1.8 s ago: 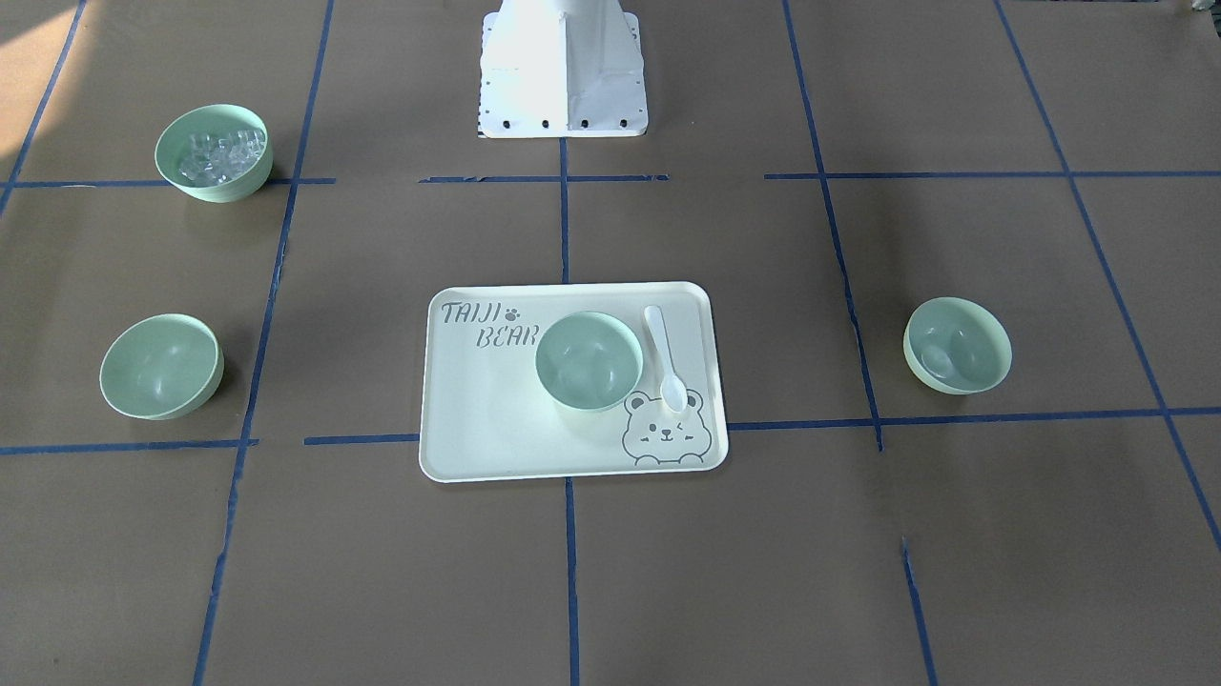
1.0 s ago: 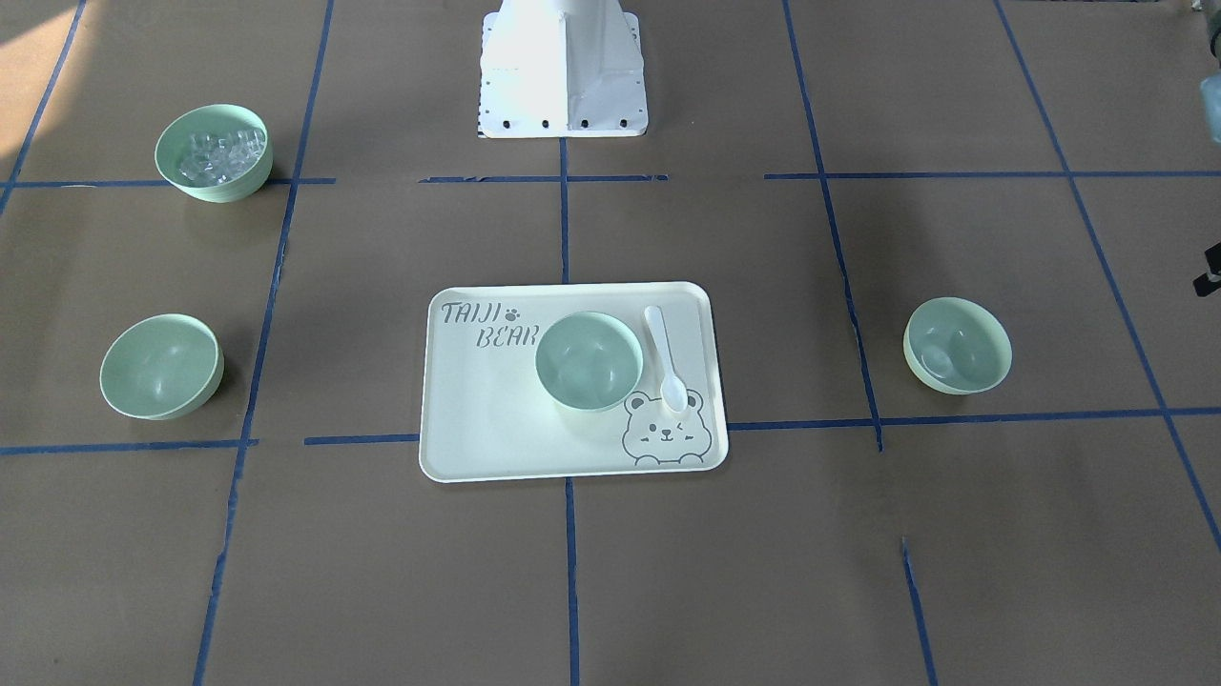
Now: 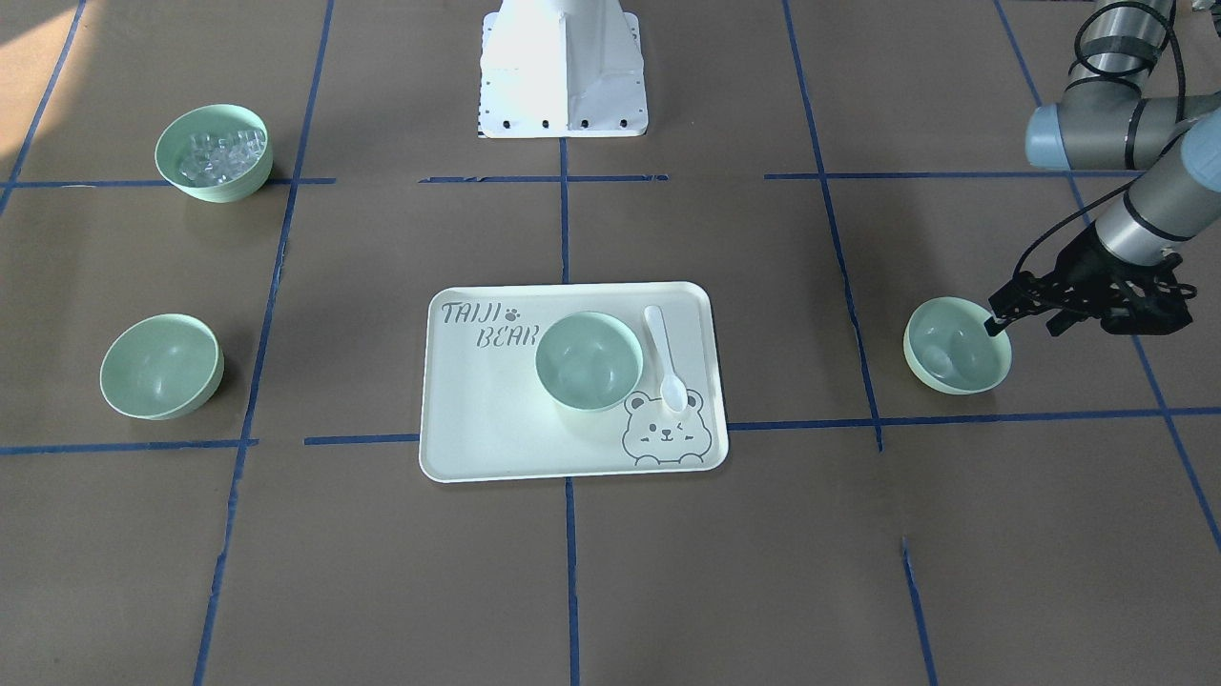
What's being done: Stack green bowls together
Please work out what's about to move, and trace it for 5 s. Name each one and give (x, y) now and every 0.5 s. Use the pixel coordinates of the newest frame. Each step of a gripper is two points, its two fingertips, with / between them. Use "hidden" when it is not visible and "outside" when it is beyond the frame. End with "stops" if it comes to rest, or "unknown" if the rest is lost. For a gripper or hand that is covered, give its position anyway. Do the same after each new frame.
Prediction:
empty green bowl: (958, 345) (958, 345) (948, 333) (937, 320) (911, 318) (869, 330) (825, 339) (779, 337) (733, 336) (663, 334) (615, 337)
empty green bowl: (160, 366) (160, 366) (160, 366) (160, 366) (160, 366) (160, 366) (159, 364) (153, 359) (148, 354) (132, 355) (122, 357)
robot's left gripper: (1047, 332)/(989, 331) (1010, 340)/(957, 342) (983, 336)/(969, 336) (973, 315)/(969, 315) (941, 320)/(938, 321) (878, 326)/(875, 328) (863, 324)/(860, 326) (856, 323)/(853, 325) (770, 318)/(767, 320) (701, 324)/(698, 325) (639, 316)/(636, 318)
robot's right gripper: outside outside outside outside outside (112, 361)/(43, 369) (149, 360)/(86, 368) (144, 364)/(120, 367) (127, 363)/(122, 364) (101, 365)/(98, 366) (97, 370)/(94, 370)

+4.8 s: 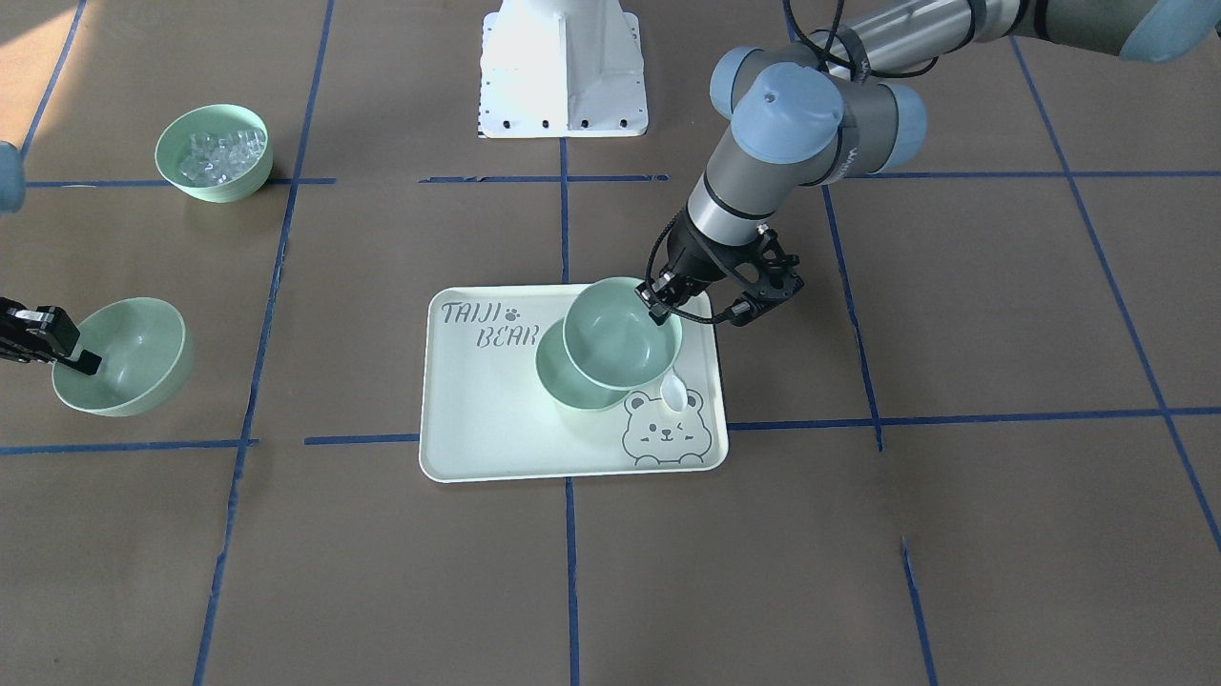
empty green bowl: (622, 333) (607, 340) (593, 347) stops
empty green bowl: (122, 356) (121, 358) (121, 361) (136, 369) (151, 377) (297, 356) (456, 332) (542, 322) (583, 328) (587, 344) (588, 352)
robot's left gripper: (660, 317)/(656, 318) (632, 320)/(628, 322) (632, 328)/(628, 329) (645, 323)/(612, 341) (692, 321)/(635, 347) (788, 308)/(723, 329) (907, 309)/(835, 325) (1020, 322)/(942, 335) (1040, 322)/(962, 334) stops
robot's right gripper: (98, 367)/(95, 368) (97, 371)/(94, 371) (97, 371)/(93, 372) (97, 372)/(94, 372) (120, 384)/(117, 385) (259, 379)/(256, 379) (416, 341)/(412, 342) (518, 321)/(514, 321) (537, 333)/(533, 333) (543, 344)/(539, 345) (559, 347)/(521, 348)

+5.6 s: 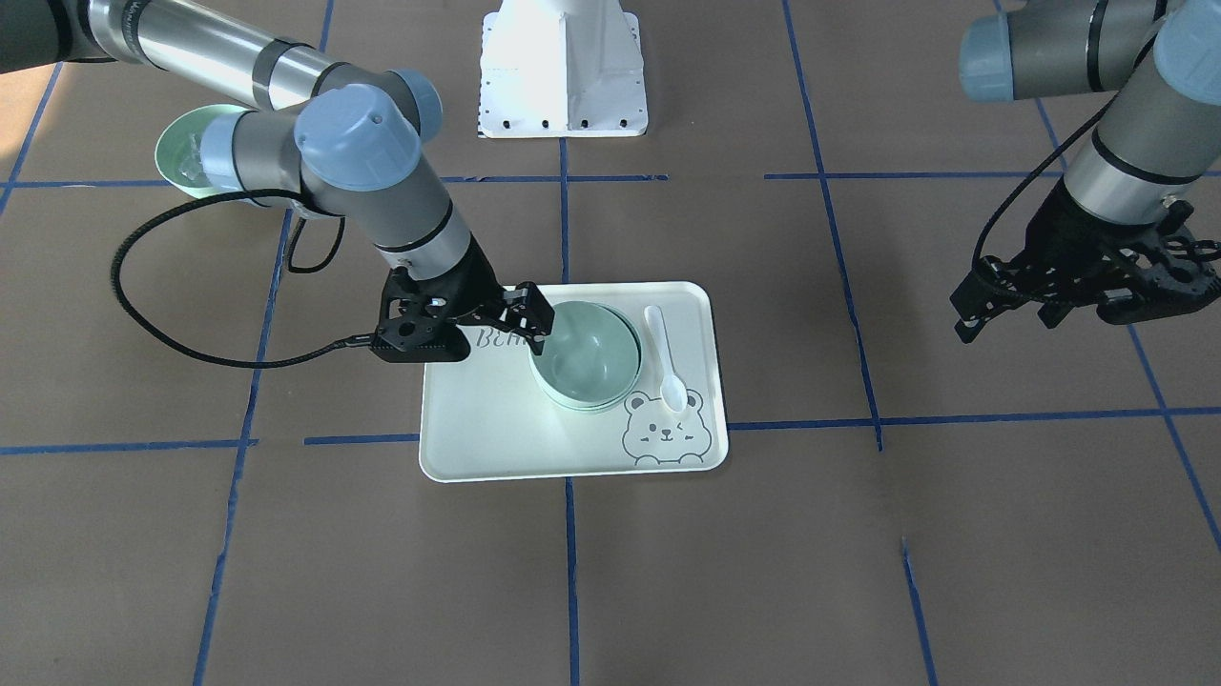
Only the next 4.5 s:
robot's left gripper: (1042, 324)/(964, 336) (1100, 315)/(1020, 321) outside/(1174, 285) outside outside outside outside stops
robot's right gripper: (535, 348)/(464, 349) (372, 325)/(293, 332) (114, 307)/(26, 326) outside outside outside stops

